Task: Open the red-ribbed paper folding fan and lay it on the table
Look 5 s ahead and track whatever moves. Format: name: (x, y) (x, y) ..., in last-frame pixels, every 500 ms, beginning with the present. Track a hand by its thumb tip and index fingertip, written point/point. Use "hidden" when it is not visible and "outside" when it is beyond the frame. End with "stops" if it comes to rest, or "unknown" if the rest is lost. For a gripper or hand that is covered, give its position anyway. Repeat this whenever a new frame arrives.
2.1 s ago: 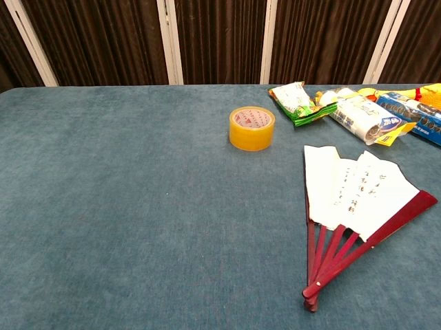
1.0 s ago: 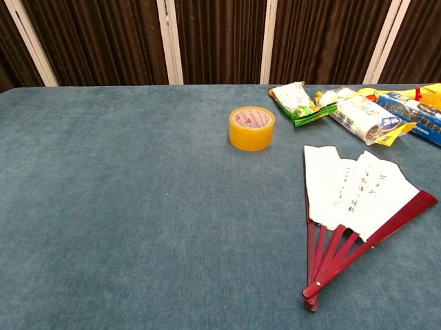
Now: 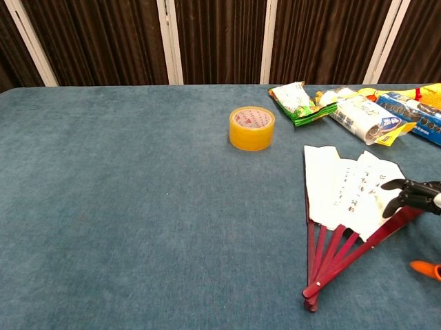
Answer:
red-ribbed paper folding fan: (355, 208) (355, 209) (358, 214) (360, 210) (356, 195) (330, 136) (319, 96) (271, 74) (201, 60) (140, 69) (113, 79)
left robot hand: outside outside outside outside outside outside outside (0, 165)/(5, 100) (18, 163)/(40, 99) (47, 156)/(70, 98) (74, 160)/(90, 109)
right robot hand: (411, 264)/(385, 216) (396, 259)/(379, 224) (391, 252)/(387, 229) (403, 229)/(399, 213) (393, 204)/(391, 192) (340, 124)/(346, 113) (298, 72)/(306, 58) (245, 48)/(252, 33) (180, 25)/(189, 10) (104, 32)/(117, 17) (62, 37)/(79, 21)

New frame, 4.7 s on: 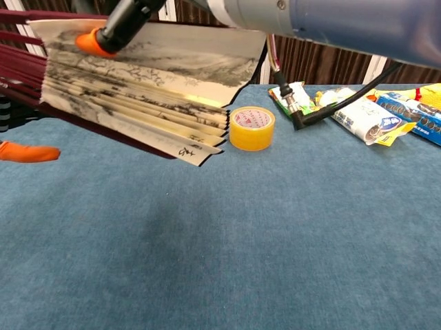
red-ribbed paper folding fan: (121, 79) (108, 78) (127, 71) (160, 59) (160, 62) (158, 66) (168, 65) (183, 61) (198, 46) (222, 44) (238, 51)
left robot hand: (59, 153)/(79, 98) (83, 164)/(97, 117) (98, 156)/(98, 136) (92, 147)/(99, 127) (102, 149)/(117, 112) (133, 149)/(145, 107) (138, 138)/(142, 109) (120, 122)/(118, 99) (95, 88)/(82, 67) (95, 73)/(82, 56) (114, 74)/(107, 60)
right robot hand: (76, 41)/(92, 25) (52, 34)/(71, 19) (77, 26)/(94, 12) (115, 9)/(130, 3) (121, 14)/(135, 3) (122, 20)/(136, 5) (143, 11)/(157, 2) (190, 2)/(201, 0) outside (316, 2)/(329, 0) (333, 25)/(346, 14)

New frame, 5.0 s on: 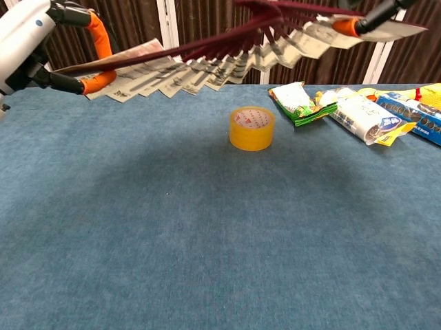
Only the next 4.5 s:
red-ribbed paper folding fan: (238, 51) (262, 61) (279, 87) (301, 110) (325, 131) (346, 140) (337, 147) (332, 159) stops
left robot hand: (114, 74)/(107, 60) (129, 82)/(122, 70) (142, 97)/(136, 86) (133, 98)/(141, 48) (101, 102)/(117, 17) (2, 110)/(9, 14) outside outside outside outside
right robot hand: (333, 25)/(346, 14) (366, 43)/(380, 31) (376, 81)/(389, 71) (398, 108)/(399, 79) (421, 130)/(410, 86) (440, 135)/(421, 89) (440, 140)/(413, 91) outside outside outside

